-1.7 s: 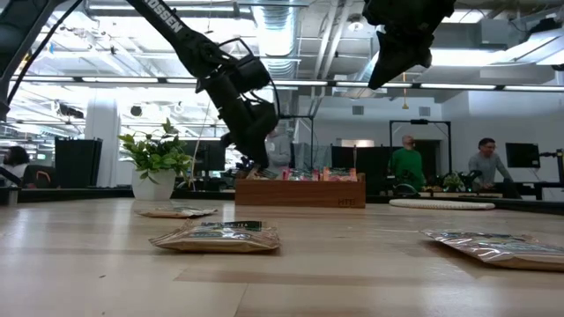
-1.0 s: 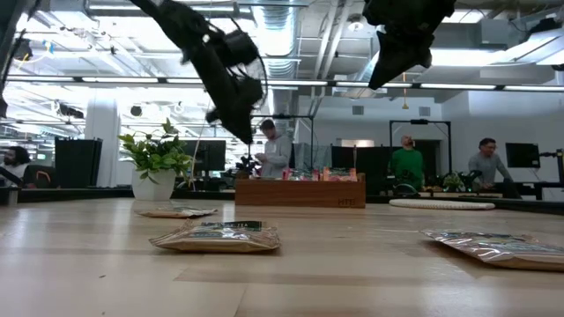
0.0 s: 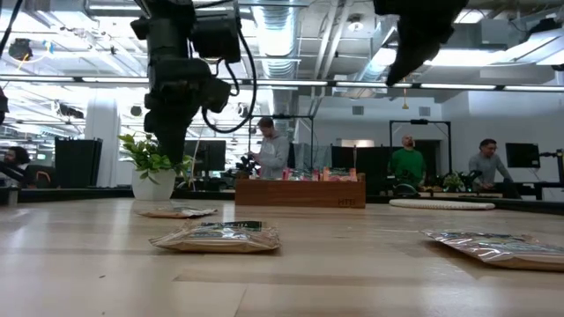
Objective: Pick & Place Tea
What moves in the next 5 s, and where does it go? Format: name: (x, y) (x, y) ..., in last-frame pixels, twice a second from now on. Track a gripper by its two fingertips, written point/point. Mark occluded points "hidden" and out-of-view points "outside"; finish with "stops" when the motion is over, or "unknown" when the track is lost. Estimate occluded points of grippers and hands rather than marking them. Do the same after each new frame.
tan foil tea packet: (176, 212) (176, 212) (176, 212) (176, 212) (176, 212) (176, 212) (176, 212) (175, 212) (178, 211) (185, 210) (193, 210)
robot's left gripper: (177, 163)/(178, 161) (191, 160)/(192, 158) (220, 151)/(221, 150) (217, 163)/(218, 162) (213, 170)/(215, 168) (190, 176)/(188, 170) (199, 183)/(196, 180) (189, 212)/(184, 212) (189, 214)/(186, 213) (199, 209)/(198, 209) (199, 208)/(199, 208)
robot's right gripper: (387, 87)/(387, 87) (420, 102)/(420, 102) (439, 79)/(439, 79) (446, 84)/(446, 84) stops

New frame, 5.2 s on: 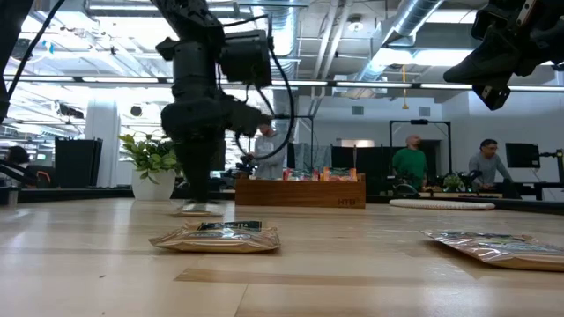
tan foil tea packet: (196, 210) (237, 160) (259, 138) (266, 153) (265, 169) (264, 174) (264, 176) stops
robot's left gripper: (201, 201)/(201, 201) (235, 145)/(235, 145) (258, 123)/(258, 123) (266, 137)/(266, 137) (268, 156)/(268, 156) (264, 159)/(264, 159) (265, 164)/(265, 164) (265, 164)/(265, 164) (267, 165)/(267, 165) (260, 151)/(259, 155) (229, 104)/(229, 100)

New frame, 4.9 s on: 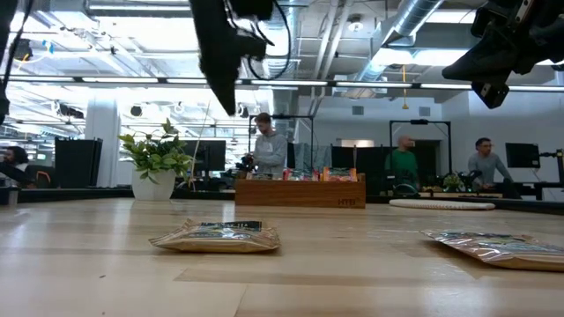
tan foil tea packet: (218, 237) (218, 237) (218, 237) (218, 237) (218, 237) (225, 220) (219, 230) (232, 223) (232, 223) (233, 222) (236, 220)
robot's left gripper: (234, 117)/(234, 117) (229, 93)/(228, 83) (221, 158)/(216, 149) (214, 179)/(206, 175) (227, 208)/(224, 206) (224, 228)/(221, 229) (225, 232)/(224, 237) (231, 205)/(232, 209) (244, 187)/(241, 189) (265, 187)/(263, 189) (256, 222)/(251, 225)

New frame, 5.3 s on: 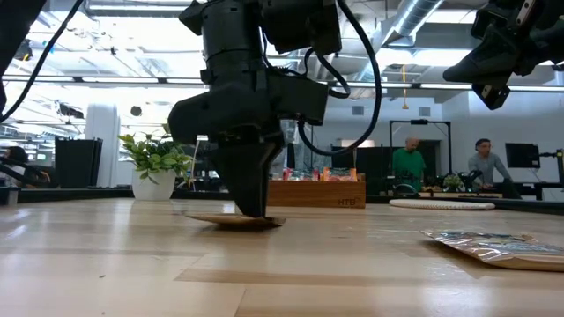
tan foil tea packet: (236, 220) (244, 220) (257, 173) (257, 144) (261, 139) (265, 147) (263, 157) (263, 166) (263, 173) stops
robot's left gripper: (253, 225)/(249, 228) (251, 227)/(251, 227) (256, 153)/(256, 153) (256, 119)/(256, 119) (262, 122)/(262, 122) (265, 135)/(265, 135) (262, 145)/(262, 145) (263, 147)/(263, 147) (264, 158)/(264, 158) stops

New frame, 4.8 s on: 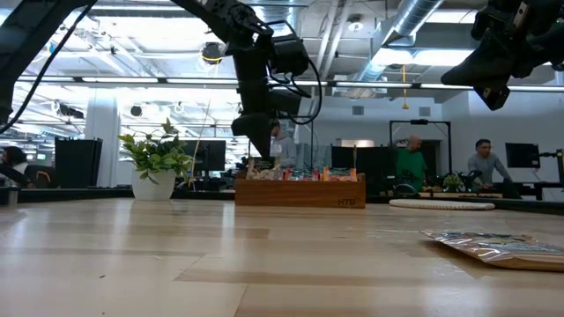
robot's left gripper: (266, 158)/(266, 158) (264, 156)/(263, 159) (214, 121)/(211, 120) (157, 58)/(150, 45) (57, 105)/(38, 94) outside outside outside outside outside outside

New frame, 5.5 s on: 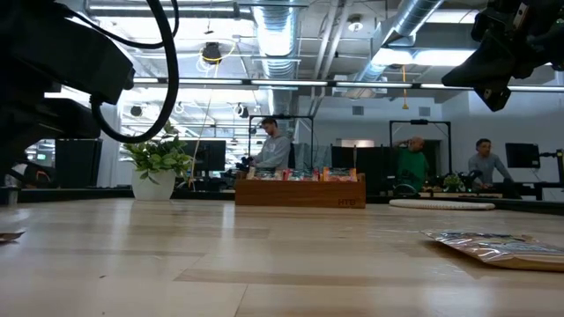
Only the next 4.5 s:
tan foil tea packet: (0, 237) (6, 232) (30, 217) (95, 191) (104, 201) (113, 211) (118, 217) stops
robot's left gripper: outside outside (21, 199)/(21, 199) (122, 139)/(122, 139) (160, 135)/(160, 135) (145, 141)/(145, 141) (145, 142)/(136, 144) (156, 174)/(145, 178) (140, 197)/(126, 201) (121, 223)/(110, 226)

